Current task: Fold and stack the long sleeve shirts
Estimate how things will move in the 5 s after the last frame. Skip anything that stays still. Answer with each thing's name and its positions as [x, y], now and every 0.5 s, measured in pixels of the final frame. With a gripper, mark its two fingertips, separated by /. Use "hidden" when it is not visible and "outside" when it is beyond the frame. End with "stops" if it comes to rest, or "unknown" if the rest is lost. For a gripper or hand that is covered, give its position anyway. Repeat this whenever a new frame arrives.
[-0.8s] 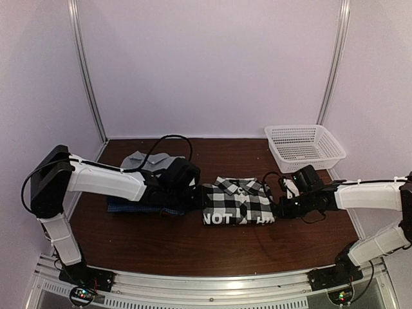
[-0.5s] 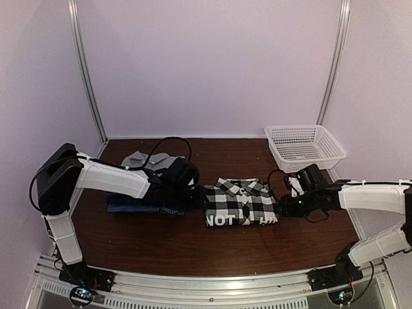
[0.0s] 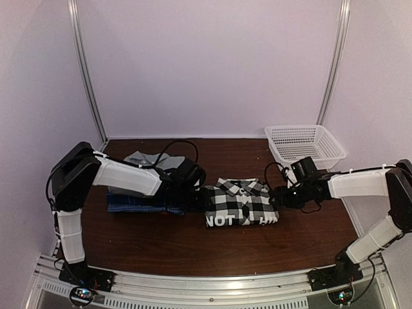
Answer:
black and white plaid shirt: [241, 203] [241, 203] [242, 203] [240, 183] [202, 159] [154, 158] [148, 170] [148, 174] stops
left gripper: [213, 204]/[212, 192] [216, 203]/[214, 192] [217, 200]/[216, 196] [216, 176]/[216, 172] [180, 147]/[180, 143] [132, 147]/[132, 143] [123, 164]/[123, 161] [124, 176]/[125, 172] [120, 161]/[123, 156] [152, 149]/[155, 143] [212, 172]/[214, 167]
right gripper: [271, 205]/[269, 193] [267, 205]/[265, 194] [265, 200]/[265, 196] [263, 178]/[263, 174] [228, 155]/[228, 151] [181, 155]/[181, 151] [175, 167]/[175, 163] [176, 178]/[176, 173] [185, 169]/[182, 161] [211, 165]/[204, 156] [241, 159]/[234, 149]

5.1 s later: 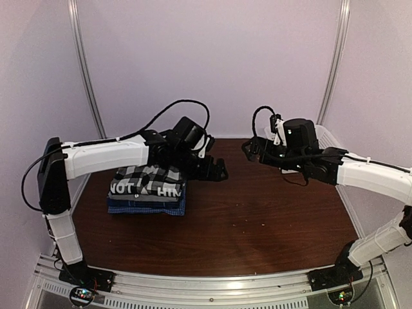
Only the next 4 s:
black and white plaid shirt: [149, 174] [147, 174] [132, 175] [118, 175] [102, 174] stops
folded grey shirt: [147, 180] [145, 180] [131, 180] [117, 180] [102, 179] stops
folded navy plaid shirt: [147, 188] [146, 188] [132, 187] [118, 187] [104, 185] stops
folded blue checked shirt: [149, 192] [147, 192] [134, 192] [121, 191] [106, 189] stops
left gripper: [226, 178]/[228, 173] [224, 192]/[226, 187] [201, 191]/[202, 187] [178, 190]/[179, 186] [159, 186]/[160, 182] [164, 179]/[165, 175] [182, 155]/[184, 151] [184, 159]/[188, 154] [179, 160]/[183, 155]
right gripper: [248, 158]/[241, 147] [255, 160]/[248, 148] [255, 163]/[248, 151] [254, 166]/[247, 154] [252, 167]/[244, 156] [254, 168]/[246, 157] [265, 168]/[257, 154] [290, 173]/[278, 153] [296, 174]/[285, 154]

